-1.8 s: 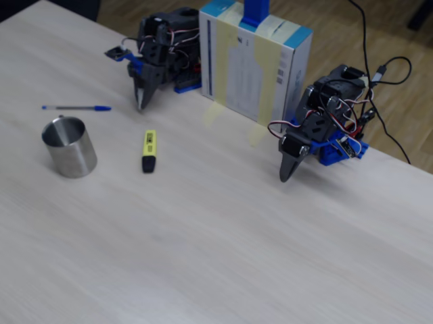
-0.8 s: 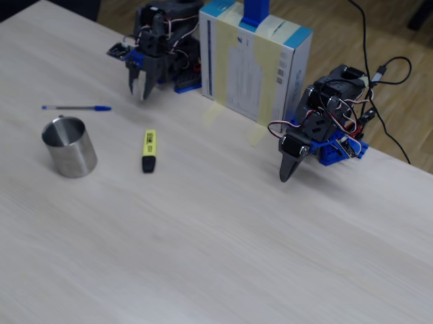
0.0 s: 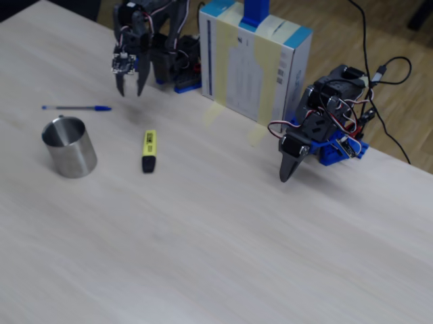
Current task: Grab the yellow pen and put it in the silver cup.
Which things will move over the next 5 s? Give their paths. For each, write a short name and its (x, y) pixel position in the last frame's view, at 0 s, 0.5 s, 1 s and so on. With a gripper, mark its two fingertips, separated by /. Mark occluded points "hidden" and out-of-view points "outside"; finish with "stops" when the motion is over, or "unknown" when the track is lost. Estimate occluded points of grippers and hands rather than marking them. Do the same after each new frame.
gripper: (134, 100)/(126, 102) (133, 118)/(126, 121) (144, 130)/(138, 134) (157, 137)/(153, 141) (158, 143)/(153, 147) (155, 142)/(147, 148) (154, 142)/(146, 148) (156, 144)/(148, 151) (156, 144)/(148, 151) (155, 145)/(150, 149) (156, 141)/(150, 146)

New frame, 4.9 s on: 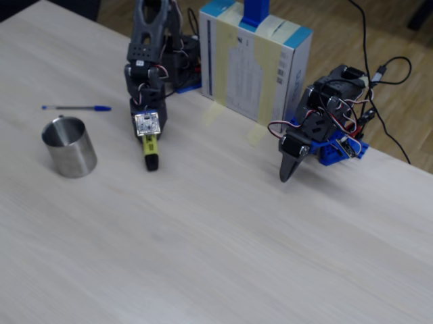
yellow highlighter pen: (150, 149) (147, 142) (131, 135) (109, 125) (85, 105) (77, 97) (73, 93) (69, 91) (63, 94) (59, 101) (54, 107)
gripper: (156, 143)/(150, 147) (152, 139)/(146, 143) (138, 137)/(131, 139) (115, 130)/(106, 129) (93, 116)/(85, 111) (78, 101)/(71, 94) (73, 99)/(66, 92) (80, 107)/(72, 100) (75, 111)/(67, 105) (71, 120)/(62, 114) (63, 121)/(55, 115)

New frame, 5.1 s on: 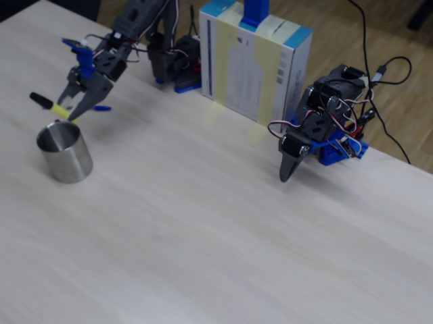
yellow highlighter pen: (53, 108) (54, 100) (48, 91) (46, 96) (50, 108) (54, 119) (56, 126) (55, 127) (58, 133) (70, 142) (70, 142)
gripper: (64, 121)/(55, 116) (61, 111)/(53, 104) (54, 105)/(46, 97) (47, 110)/(40, 102) (57, 127)/(50, 120) (63, 139)/(55, 134) (65, 143)/(57, 137) (65, 143)/(57, 137) (64, 143)/(55, 136) (64, 143)/(54, 136) (59, 135)/(50, 127)

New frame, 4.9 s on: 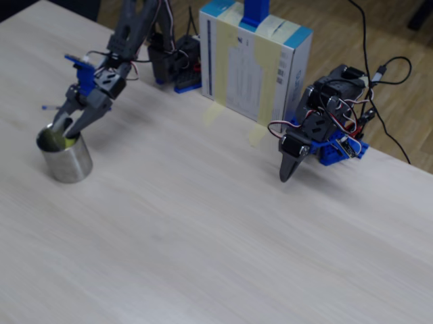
gripper: (62, 139)/(52, 132) (58, 119)/(48, 110) (66, 107)/(57, 98) (75, 95)/(67, 86) (84, 90)/(81, 86) (92, 95)/(89, 92) (106, 104)/(104, 103) (119, 108)/(118, 108) (133, 111)/(132, 110) (141, 110)/(140, 110) (141, 110)/(140, 110)

